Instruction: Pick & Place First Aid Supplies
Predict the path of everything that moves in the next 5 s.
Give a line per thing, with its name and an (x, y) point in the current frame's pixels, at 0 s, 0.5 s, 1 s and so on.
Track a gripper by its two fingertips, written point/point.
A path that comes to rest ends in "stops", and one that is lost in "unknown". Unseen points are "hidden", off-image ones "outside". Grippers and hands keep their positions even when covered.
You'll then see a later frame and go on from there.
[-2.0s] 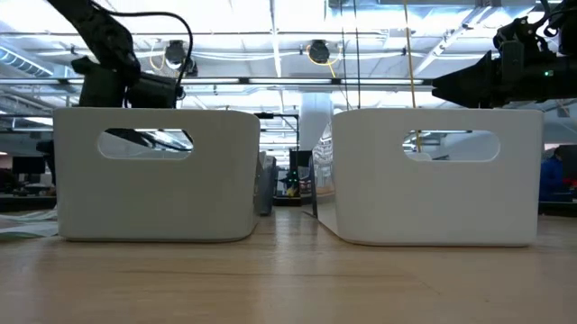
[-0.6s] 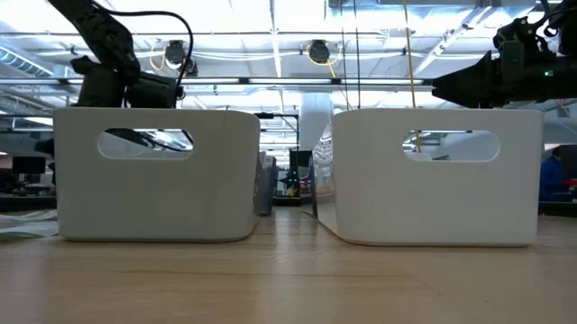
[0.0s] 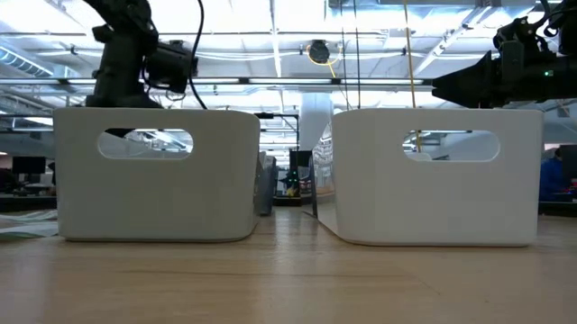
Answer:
robot's left gripper: (92, 164)/(96, 164) (106, 146)/(109, 146) (190, 136)/(192, 135) (228, 133)/(230, 132) (238, 174)/(246, 172) (223, 156)/(235, 154) (174, 139)/(185, 137) (99, 145)/(120, 144) (78, 158)/(103, 160) (92, 182)/(116, 187) (82, 203)/(107, 210)

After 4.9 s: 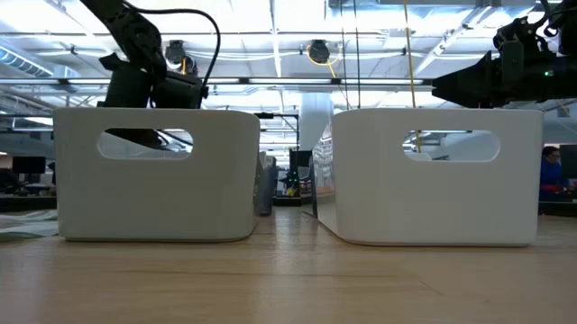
robot's left gripper: (84, 199)/(110, 205) (87, 209)/(108, 215) (94, 212)/(100, 214) (99, 195)/(104, 195) (101, 154)/(105, 154) (124, 133)/(128, 133) (195, 131)/(198, 130) (218, 148)/(222, 147) (225, 189)/(228, 188) (221, 191)/(231, 190) (217, 166)/(230, 159)

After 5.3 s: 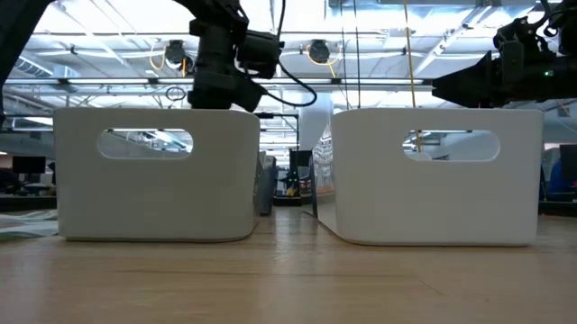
robot's left gripper: (199, 155)/(199, 150) (167, 149)/(163, 143) (140, 162)/(137, 161) (143, 188)/(146, 190) (137, 203)/(140, 206) (138, 204)/(140, 205) (135, 202)/(135, 202) (152, 151)/(152, 151) (168, 134)/(168, 134) (211, 134)/(212, 134) (221, 155)/(221, 155)

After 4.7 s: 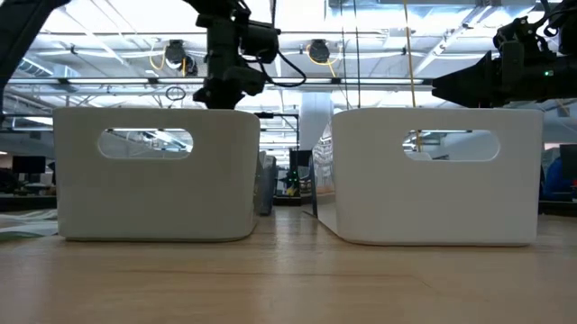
robot's left gripper: (223, 134)/(223, 134) (225, 166)/(225, 166) (227, 186)/(228, 186) (231, 187)/(237, 186) (230, 171)/(244, 168) (206, 150)/(225, 147) (173, 148)/(198, 146) (118, 159)/(146, 161) (120, 175)/(150, 177) (112, 202)/(142, 204) (114, 206)/(131, 208)

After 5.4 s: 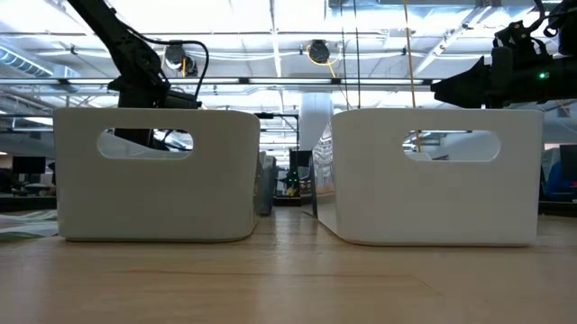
white tape roll: hidden hidden (147, 132) (173, 136) hidden hidden hidden hidden hidden hidden hidden
robot's left gripper: (123, 207)/(123, 207) (128, 181)/(128, 181) (136, 140)/(136, 140) (176, 141)/(176, 140) (222, 152)/(222, 152) (238, 185)/(238, 185) (240, 185)/(248, 184) (236, 161)/(247, 156) (212, 134)/(220, 128) (189, 159)/(200, 155) (171, 166)/(184, 163)

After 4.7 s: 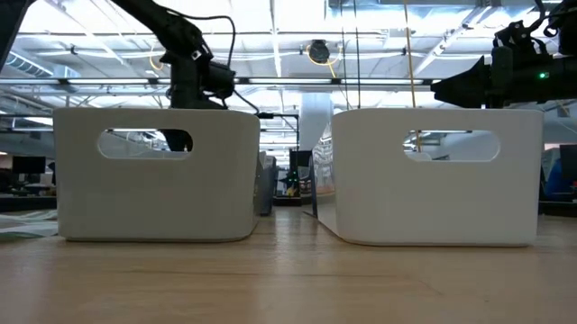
robot's left gripper: (180, 163)/(192, 160) (169, 174)/(182, 172) (164, 197)/(176, 198) (164, 201)/(168, 202) (155, 193)/(155, 193) (148, 149)/(148, 149) (170, 144)/(170, 144) (226, 140)/(227, 140) (240, 139)/(240, 139) (246, 177)/(246, 177) (245, 180)/(246, 180)

